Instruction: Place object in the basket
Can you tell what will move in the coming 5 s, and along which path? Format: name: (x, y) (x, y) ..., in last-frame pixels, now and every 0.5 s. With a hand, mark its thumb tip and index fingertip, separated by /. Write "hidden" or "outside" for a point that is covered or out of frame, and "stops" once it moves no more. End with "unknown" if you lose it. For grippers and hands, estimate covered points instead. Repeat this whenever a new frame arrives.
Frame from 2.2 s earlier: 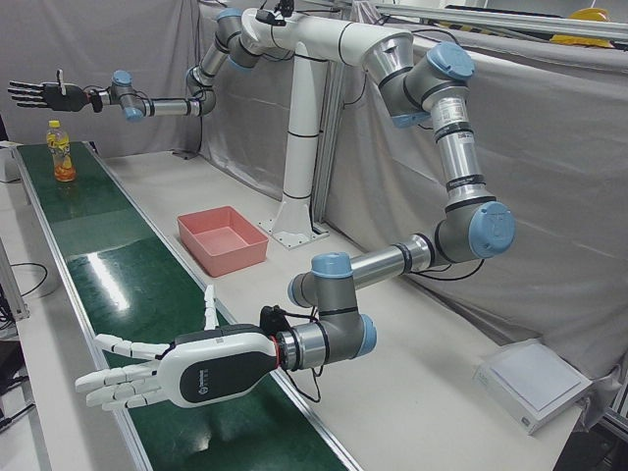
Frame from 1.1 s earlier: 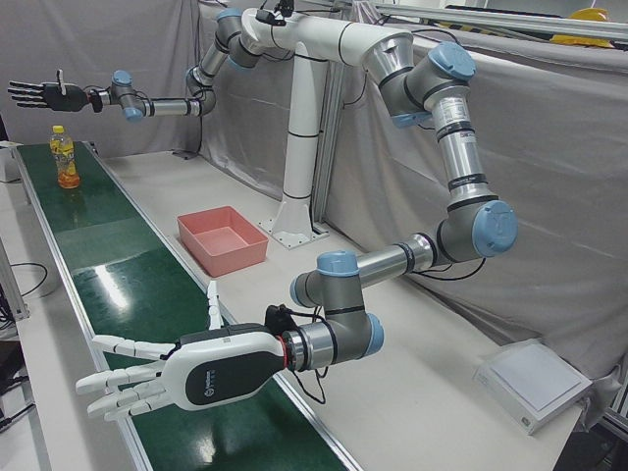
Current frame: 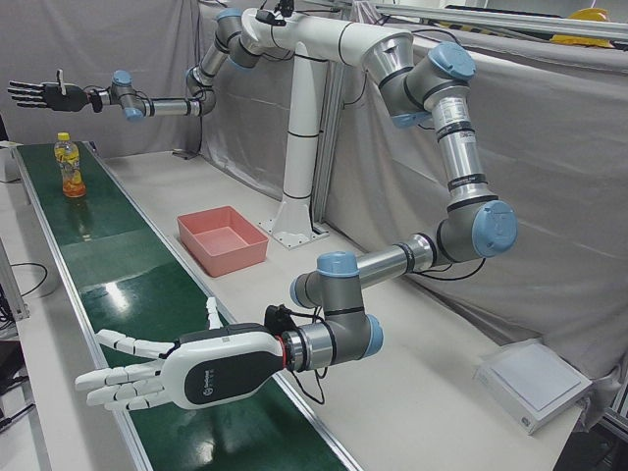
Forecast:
yellow-capped drink bottle: (69, 167) (71, 170) (73, 174) (75, 177) (78, 180) (80, 184) (83, 189) (86, 193) (88, 197) (91, 201) (93, 205)
right robot hand: (211, 299)/(97, 336) (212, 294)/(97, 336) (212, 290)/(97, 336) (209, 293)/(96, 336) (206, 296)/(95, 335) (204, 281)/(91, 320) (202, 267)/(87, 305) (201, 266)/(88, 303) (193, 261)/(79, 296) (184, 255)/(69, 288) (184, 254)/(69, 287)

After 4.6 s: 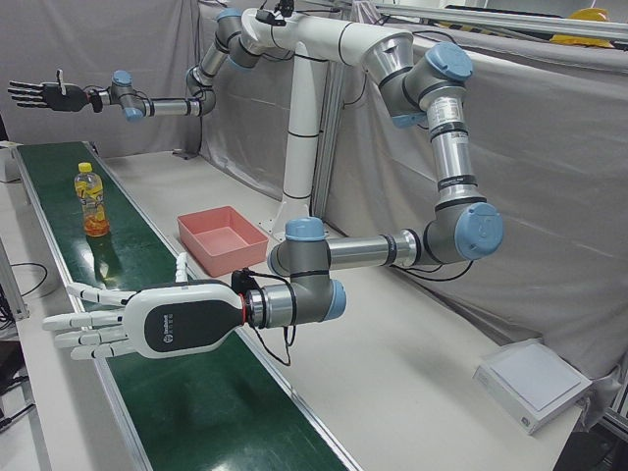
yellow-capped drink bottle: (91, 201) (94, 206) (96, 210) (99, 214) (102, 218) (104, 223) (109, 229) (113, 235) (117, 241) (120, 247) (124, 253)
right robot hand: (182, 254)/(68, 287) (184, 254)/(70, 287) (186, 253)/(71, 286) (190, 255)/(77, 288) (201, 262)/(91, 297) (210, 268)/(101, 306) (215, 254)/(108, 286) (215, 249)/(109, 277) (212, 251)/(107, 279) (209, 253)/(104, 280) (200, 248)/(97, 272)

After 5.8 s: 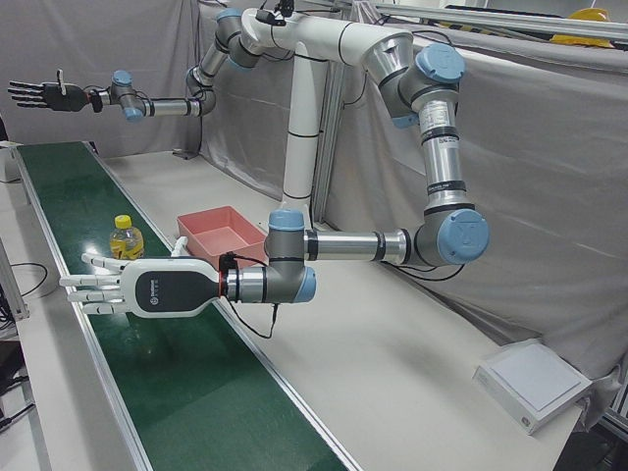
yellow-capped drink bottle: (129, 263) (134, 269) (138, 275) (143, 275) (150, 257) (158, 239) (171, 219) (191, 211) (212, 206) (232, 203) (239, 220)
right robot hand: (184, 238)/(83, 257) (180, 240)/(94, 257) (177, 242)/(104, 258) (176, 239)/(112, 253) (182, 225)/(115, 234) (188, 210)/(119, 216) (200, 195)/(137, 196) (218, 191)/(162, 190) (238, 188)/(189, 187) (255, 185)/(213, 183) (258, 177)/(219, 174)

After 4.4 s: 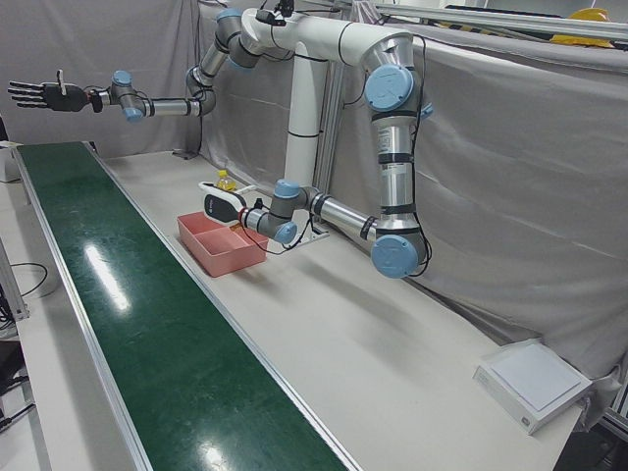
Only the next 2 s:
yellow-capped drink bottle: (231, 201) (238, 220) stops
right robot hand: (255, 186)/(212, 184) (258, 178)/(221, 175) (259, 174)/(211, 165) (257, 170)/(204, 159) (251, 168)/(201, 158)

